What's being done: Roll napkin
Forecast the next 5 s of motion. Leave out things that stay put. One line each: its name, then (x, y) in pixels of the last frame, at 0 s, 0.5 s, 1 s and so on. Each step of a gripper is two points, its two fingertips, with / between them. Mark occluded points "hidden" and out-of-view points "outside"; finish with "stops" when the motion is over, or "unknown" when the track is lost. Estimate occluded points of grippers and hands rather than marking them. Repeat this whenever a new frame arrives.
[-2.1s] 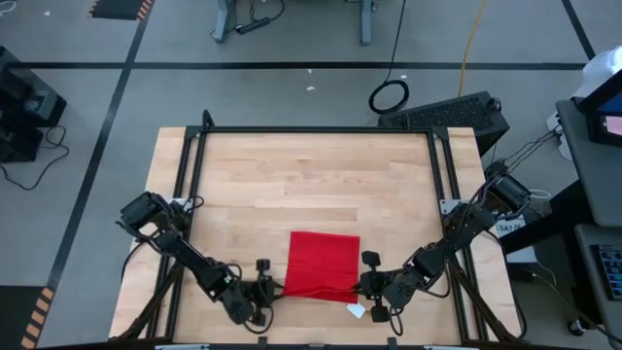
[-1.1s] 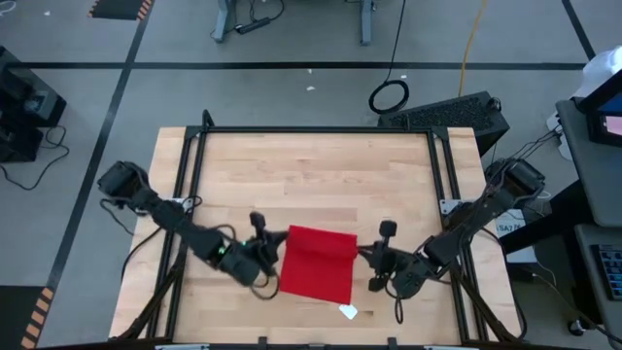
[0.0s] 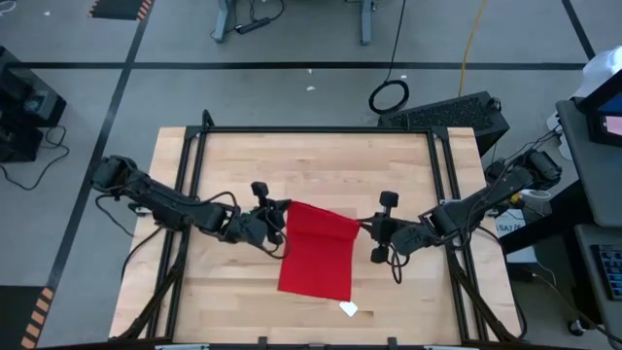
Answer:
robot's left gripper: (291, 201)/(292, 201) (291, 186)/(291, 186) (296, 177)/(296, 178) (294, 214)/(294, 215) (291, 228)/(291, 229) (285, 242)/(285, 243) (284, 250)/(284, 250) (283, 254)/(283, 255) (282, 257)/(282, 258) (283, 252)/(283, 252) (282, 251)/(282, 251)
robot's right gripper: (356, 221)/(356, 221) (357, 202)/(357, 202) (356, 197)/(356, 197) (353, 223)/(353, 223) (351, 242)/(351, 242) (350, 248)/(350, 248) (351, 257)/(351, 257) (352, 262)/(352, 261) stops

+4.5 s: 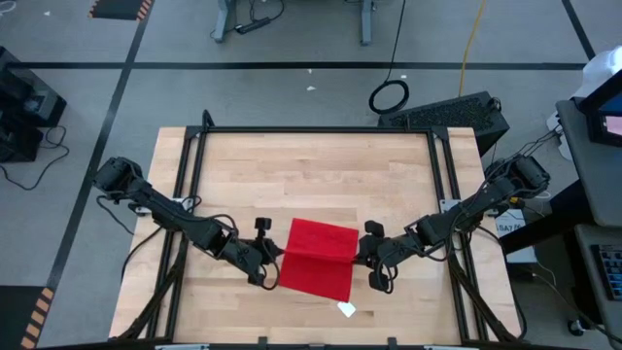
robot's right gripper: (352, 263)/(352, 263) (353, 265)/(353, 265) (353, 265)/(353, 265) (351, 268)/(351, 267) (351, 268)/(351, 267) (352, 269)/(352, 269) (349, 275)/(349, 275) (349, 275)/(349, 275) (351, 278)/(351, 278) (351, 278)/(351, 278) (353, 284)/(353, 283)

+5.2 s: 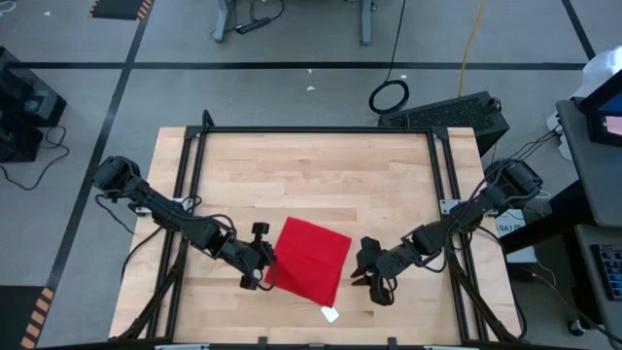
robot's left gripper: (277, 259)/(276, 261) (277, 262)/(273, 273) (262, 270)/(259, 282) (262, 266)/(259, 277) (263, 263)/(261, 273) (265, 267)/(265, 268) (271, 278)/(271, 278) stops
robot's right gripper: (353, 286)/(352, 280) (351, 285)/(350, 275) (338, 301)/(335, 290) (324, 313)/(321, 301) (322, 304)/(321, 297) (322, 299)/(322, 299) (331, 298)/(331, 298) (339, 314)/(338, 308) (335, 316)/(332, 305) (332, 311)/(331, 303) (332, 308)/(332, 307)

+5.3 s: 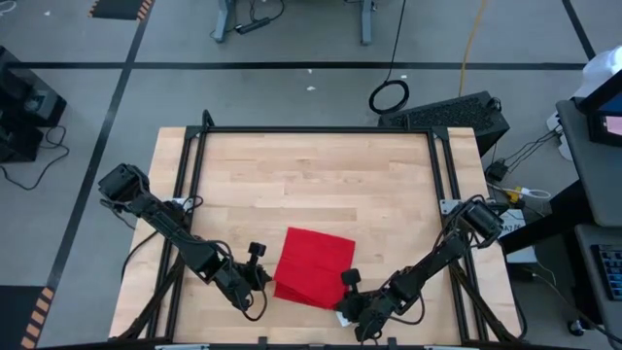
robot's left gripper: (271, 279)/(271, 279) (270, 278)/(270, 279) (273, 286)/(270, 291) (275, 284)/(273, 288) (276, 285)/(276, 285) (278, 284)/(278, 285) stops

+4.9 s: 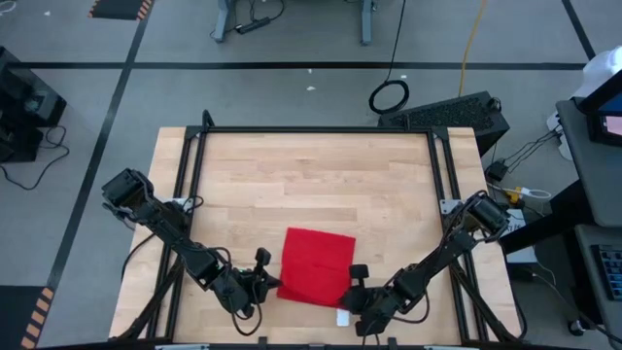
red cloth napkin: (317, 268) (320, 273) (322, 275) (324, 275) (329, 277) stops
robot's left gripper: (282, 284)/(282, 284) (284, 290)/(284, 290) (291, 268)/(291, 268) (292, 274)/(292, 274) (289, 289)/(289, 289) (292, 287)/(292, 289) (313, 293)/(310, 302) (330, 278)/(331, 290) (324, 270)/(330, 286) (316, 289)/(319, 306) (311, 291)/(313, 308)
robot's right gripper: (339, 302)/(339, 301) (348, 296)/(348, 296) (362, 267)/(362, 267) (366, 264)/(366, 264) (365, 279)/(365, 279) (363, 282)/(363, 281) (359, 275)/(359, 275) (352, 262)/(352, 261) (345, 251)/(345, 251) (344, 246)/(344, 246) (343, 245)/(343, 245)

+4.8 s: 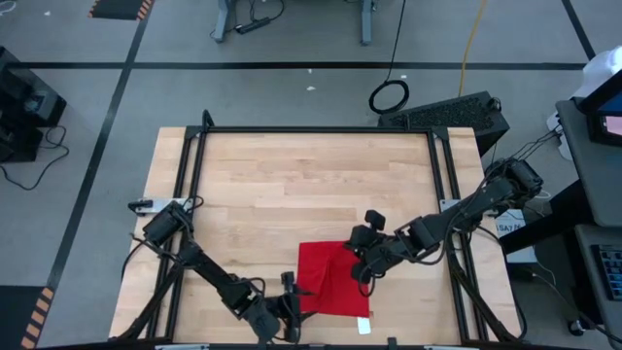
robot's left gripper: (316, 296)/(317, 313) (313, 292)/(315, 309) (314, 290)/(316, 307) (315, 291)/(319, 308) (317, 300)/(319, 310) (320, 294)/(322, 302) (305, 298)/(305, 298) (293, 287)/(293, 288) (294, 291)/(294, 291) (293, 294)/(293, 294) (293, 297)/(293, 297)
robot's right gripper: (343, 245)/(344, 244) (343, 245)/(343, 244) (341, 246)/(341, 245) (341, 246)/(341, 245) (341, 246)/(341, 245) (341, 246)/(341, 246) (342, 252)/(342, 252) (347, 270)/(347, 270) (349, 275)/(349, 274) (349, 275)/(349, 274) (350, 282)/(350, 281)

